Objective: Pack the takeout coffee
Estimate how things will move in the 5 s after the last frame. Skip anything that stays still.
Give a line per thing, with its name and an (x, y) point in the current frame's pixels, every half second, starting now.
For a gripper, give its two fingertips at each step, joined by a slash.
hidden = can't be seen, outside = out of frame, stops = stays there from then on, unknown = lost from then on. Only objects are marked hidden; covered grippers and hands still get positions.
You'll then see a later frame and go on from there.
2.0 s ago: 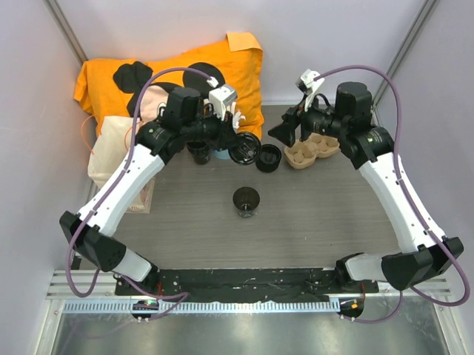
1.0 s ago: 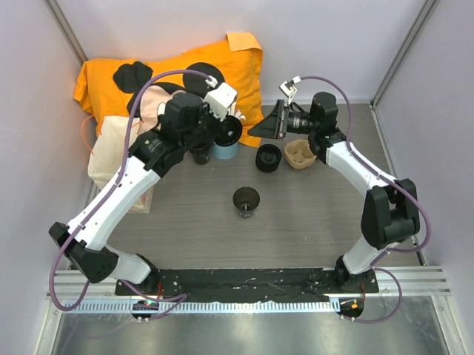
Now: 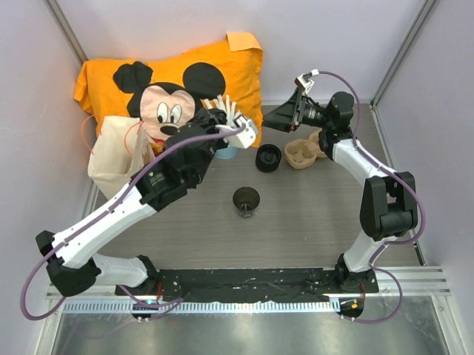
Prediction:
black coffee lid: (210, 124) (238, 149) (264, 168) (281, 188) (288, 210) (289, 220) (288, 217) (285, 215) (282, 216) (285, 217) (287, 215)
robot's left gripper: (207, 110)/(209, 114) (242, 149)/(242, 152) (270, 173)/(270, 174) (285, 186)/(285, 187) (291, 226)/(290, 226) (291, 225)/(291, 225) (290, 222)/(290, 221) (282, 222)/(283, 221) (283, 221)/(283, 221) (289, 222)/(288, 221) (291, 220)/(290, 219)
robot's right gripper: (263, 119)/(262, 124) (280, 119)/(275, 123) (345, 82)/(342, 84) (375, 83)/(404, 58) (356, 116)/(359, 112) (336, 123)/(332, 127) (327, 53)/(333, 55) (311, 114)/(331, 109) (313, 164)/(324, 150) (299, 192)/(303, 179) (296, 206)/(299, 193)

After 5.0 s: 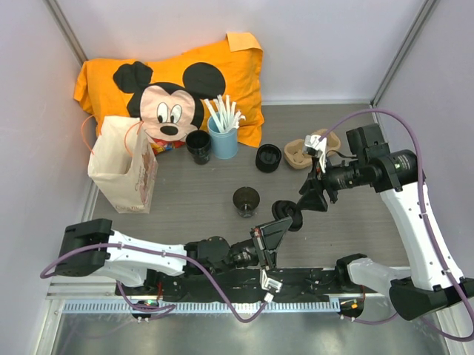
black coffee lid: (287, 215) (290, 214) (291, 214) (292, 206) (295, 169) (299, 127) (308, 106) (307, 109) (303, 117) (300, 122) (300, 121)
robot's left gripper: (291, 220)/(290, 219) (294, 218)/(294, 218) (295, 219)/(295, 218) (297, 214)/(291, 212) (278, 155)/(279, 175) (250, 139)/(255, 168) (217, 109)/(243, 139) (246, 138)/(266, 151) (273, 134)/(287, 137) (288, 129)/(303, 134) (287, 130)/(302, 135)
robot's right gripper: (296, 206)/(299, 193) (295, 205)/(297, 197) (294, 203)/(294, 202) (296, 200)/(296, 200) (303, 156)/(303, 155) (310, 117)/(310, 116) (326, 100)/(326, 100) (318, 106)/(318, 106) (316, 116)/(316, 116) (312, 125)/(312, 125) (310, 124)/(310, 124)

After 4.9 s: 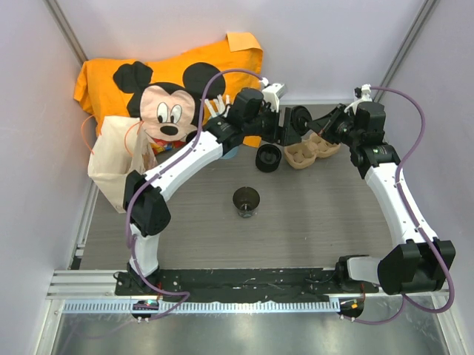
black coffee lid: (300, 121) (299, 121) (298, 122) (298, 121) (292, 121) (279, 133) (274, 153) (269, 170) (267, 175) (265, 178) (264, 180)
robot's left gripper: (286, 134)/(301, 139) (290, 126)/(302, 130) (291, 127)/(301, 130) (295, 127)/(299, 129) (291, 126)/(296, 128) (269, 137)/(272, 138) (268, 160)/(270, 160) (266, 174)/(267, 174) (264, 179)/(266, 178) (262, 183)/(264, 181) (262, 184)/(263, 183)
robot's right gripper: (310, 125)/(311, 125) (308, 127)/(308, 127) (307, 126)/(307, 126) (306, 127)/(306, 127) (304, 121)/(315, 126) (303, 150)/(315, 134) (299, 178)/(300, 160) (281, 197)/(278, 182) (276, 194)/(273, 182) (273, 194)/(271, 185) (269, 193)/(268, 188)

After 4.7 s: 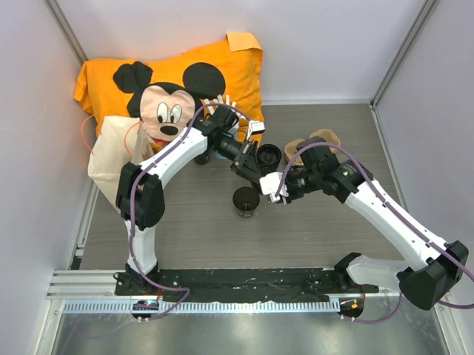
black coffee lid: (264, 180) (264, 180) (265, 181) (259, 187) (251, 193) (246, 197) stops
robot's left gripper: (262, 183)/(263, 182) (261, 184)/(263, 182) (250, 177)/(256, 173) (206, 146)/(221, 155) (200, 158)/(216, 170) (188, 159)/(205, 167) (180, 153)/(198, 159) stops
robot's right gripper: (272, 195)/(270, 187) (268, 191)/(268, 190) (270, 192)/(270, 191) (253, 190)/(253, 189) (251, 200)/(251, 199) (247, 202)/(248, 201) (243, 206)/(243, 205) (244, 205)/(245, 204) (244, 207)/(245, 205) (244, 209)/(245, 203) (243, 208)/(244, 200)

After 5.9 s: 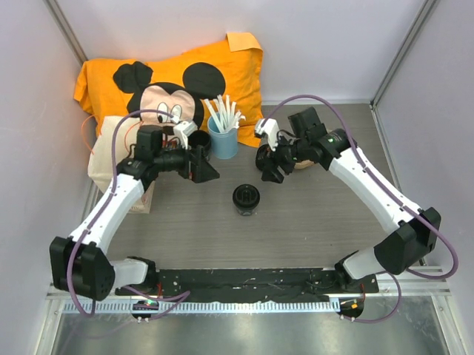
robot's left gripper: (204, 166)/(219, 174) (221, 184)/(236, 186) (228, 193)/(243, 193) (232, 195)/(247, 195) (232, 197)/(248, 198) (232, 196)/(248, 197) (233, 196)/(248, 196) (238, 195)/(247, 196) stops
robot's right gripper: (263, 177)/(271, 162) (272, 189)/(281, 177) (276, 190)/(285, 179) (276, 191)/(285, 180) (277, 191)/(285, 180) (277, 192)/(285, 181) (277, 194)/(285, 184) (275, 196)/(282, 186) (270, 195)/(277, 188) (263, 195)/(268, 193) (262, 189)/(265, 189)

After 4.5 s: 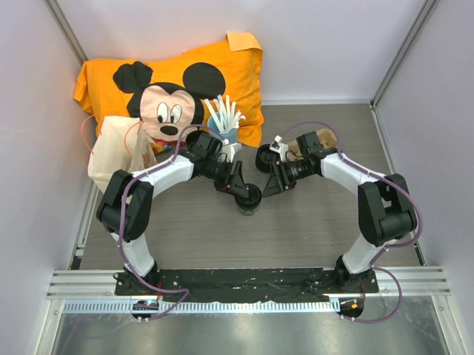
robot's right gripper: (263, 195)/(268, 193) (262, 189)/(265, 189) (260, 187)/(263, 188) (258, 187)/(259, 188) (258, 188)/(258, 188) (257, 188)/(260, 188) (265, 195)/(267, 196) (264, 191)/(266, 192) (262, 194)/(265, 196) (259, 194)/(261, 195) (259, 194)/(261, 196)

